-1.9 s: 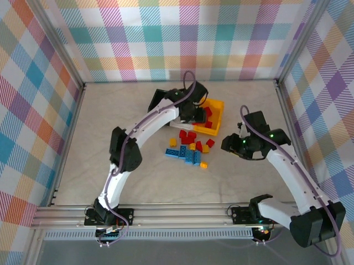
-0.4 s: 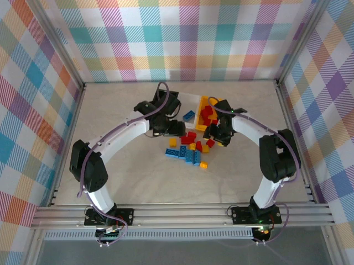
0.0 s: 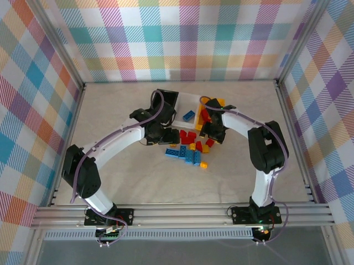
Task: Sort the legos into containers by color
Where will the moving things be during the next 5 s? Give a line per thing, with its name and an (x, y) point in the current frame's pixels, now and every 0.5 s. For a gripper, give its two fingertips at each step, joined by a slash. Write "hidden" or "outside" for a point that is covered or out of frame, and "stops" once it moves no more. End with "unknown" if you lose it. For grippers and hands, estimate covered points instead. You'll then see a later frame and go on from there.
small red brick: (210, 143) (210, 142) (210, 143) (211, 143) (211, 143) (211, 143) hidden (229, 135) stops
robot's right gripper: (204, 137)/(214, 141) (206, 138)/(216, 142) (207, 141)/(216, 144) (209, 138)/(215, 140) (206, 136)/(214, 139) (206, 141)/(215, 144) (208, 143)/(217, 146) (212, 143)/(222, 146) (223, 136)/(234, 139) (221, 133)/(232, 134) (226, 134)/(232, 134)

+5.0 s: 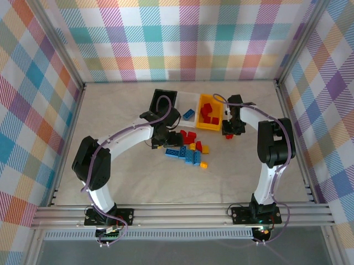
small red brick: (229, 135) (231, 130) (222, 109) (215, 115) (208, 120) (213, 115) stops
long blue brick: (197, 158) (197, 158) (197, 158) (197, 158) (197, 158) (197, 158) (197, 158) (197, 158) (194, 146) (188, 117) (186, 105)
robot's left gripper: (162, 146)/(179, 145) (162, 146)/(179, 145) (161, 147)/(178, 145) (154, 144)/(170, 141) (158, 148)/(173, 146) (156, 153)/(171, 150) (157, 153)/(172, 150) (153, 152)/(168, 148) (150, 152)/(165, 150) (149, 152)/(164, 151) (153, 149)/(167, 152)
robot's right gripper: (226, 134)/(232, 134) (228, 129)/(234, 129) (219, 107)/(224, 108) (210, 106)/(218, 108) (203, 118)/(214, 120) (191, 152)/(202, 152) (192, 158)/(202, 159) (194, 159)/(200, 160) (196, 156)/(200, 156) (184, 107)/(188, 108) (186, 104)/(190, 105)

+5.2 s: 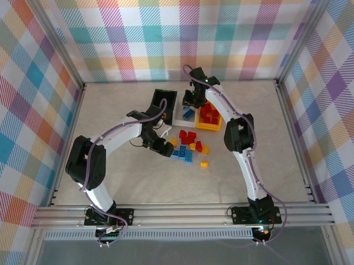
long blue brick: (186, 105) (182, 113) (182, 112) (183, 112) (183, 112) hidden hidden hidden hidden hidden hidden
long blue brick: (172, 153) (172, 153) hidden (175, 153) (170, 146) hidden hidden hidden hidden hidden hidden
yellow bin: (210, 112) (210, 112) (211, 112) (211, 112) (211, 112) (211, 112) (211, 112) (211, 113) (212, 116) (212, 120) (213, 122)
robot's left gripper: (157, 149)/(169, 155) (163, 148)/(173, 157) (168, 148)/(177, 157) (170, 157)/(175, 163) (167, 156)/(169, 159) (178, 115)/(181, 116) (187, 112)/(190, 112) (188, 116)/(193, 118) (184, 111)/(194, 113) (183, 103)/(195, 104) (158, 116)/(171, 117)
robot's right gripper: (185, 105)/(190, 106) (184, 107)/(189, 108) (188, 101)/(194, 102) (195, 114)/(201, 116) (197, 116)/(203, 117) (203, 127)/(209, 130) (207, 134)/(213, 136) (208, 135)/(214, 137) (200, 141)/(207, 143) (196, 145)/(204, 147) (186, 154)/(195, 154)

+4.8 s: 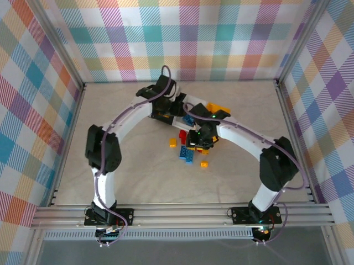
long blue brick: (189, 157) (190, 157) (191, 157) (190, 141) (188, 115) (191, 112) (194, 115) stops
long blue brick: (183, 152) (183, 152) (183, 152) (184, 150) (184, 150) (184, 150) (184, 150) (181, 144) (178, 135) hidden (186, 114)
robot's left gripper: (172, 111)/(184, 112) (148, 134)/(161, 135) (145, 135)/(159, 136) (147, 137)/(160, 138) (149, 145)/(162, 145) (159, 147)/(171, 148) (174, 151)/(185, 154) (179, 152)/(187, 154) (180, 151)/(185, 152) (178, 114)/(183, 115) (185, 116)/(192, 117)
robot's right gripper: (189, 147)/(197, 148) (184, 160)/(194, 160) (188, 161)/(194, 161) (189, 153)/(194, 153) (185, 109)/(191, 110) (187, 110)/(193, 111) (188, 105)/(196, 106) (201, 112)/(210, 114) (206, 124)/(215, 126) (208, 158)/(217, 160) (205, 162)/(215, 163)

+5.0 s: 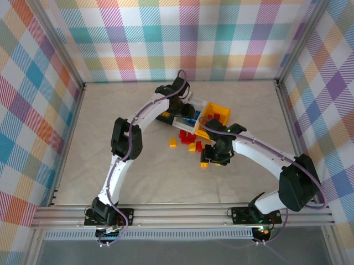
small yellow brick: (204, 164) (204, 164) (203, 163) (203, 162) (203, 156) (204, 155) (204, 154) (203, 151) (201, 148) (200, 149) (196, 142)
small yellow brick: (173, 142) (173, 142) (173, 142) (173, 142) (173, 143) (170, 143) (169, 142) hidden hidden hidden (171, 110)
robot's left gripper: (185, 116)/(192, 117) (183, 117)/(192, 119) (154, 132)/(166, 133) (158, 139)/(169, 140) (165, 144)/(176, 145) (166, 144)/(173, 145) (168, 143)/(173, 143) (165, 114)/(170, 114) (165, 107)/(171, 107) stops
robot's right gripper: (205, 162)/(215, 163) (202, 160)/(213, 162) (200, 164)/(210, 166) (200, 161)/(206, 162) (199, 153)/(206, 154) (201, 153)/(207, 154) (201, 152)/(207, 153) (200, 151)/(206, 151) (197, 146)/(203, 146) (197, 147)/(204, 148) (193, 140)/(200, 140)

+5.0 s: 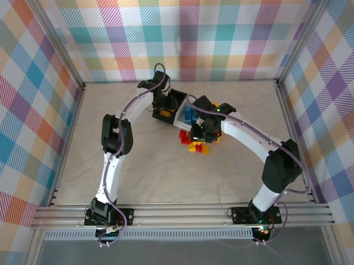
small yellow brick: (196, 142) (174, 113) (171, 108) stops
small yellow brick: (205, 150) (205, 150) (205, 150) (205, 150) (205, 150) (205, 150) hidden (207, 151) (206, 142) (203, 132) (188, 121)
robot's left gripper: (164, 108)/(173, 108) (144, 111)/(156, 111) (127, 132)/(141, 131) (126, 136)/(140, 135) (147, 137)/(160, 137) (158, 141)/(170, 139) (158, 141)/(170, 139) (155, 143)/(168, 141) (155, 142)/(168, 140) (145, 144)/(158, 141) (142, 147)/(156, 145)
robot's right gripper: (193, 140)/(200, 141) (172, 110)/(178, 111) (165, 103)/(171, 103) (168, 100)/(175, 101) (179, 102)/(190, 103) (204, 151)/(216, 152) (202, 157)/(214, 157) (202, 153)/(210, 152) (207, 154)/(214, 154) (194, 125)/(200, 126) (172, 106)/(178, 106)

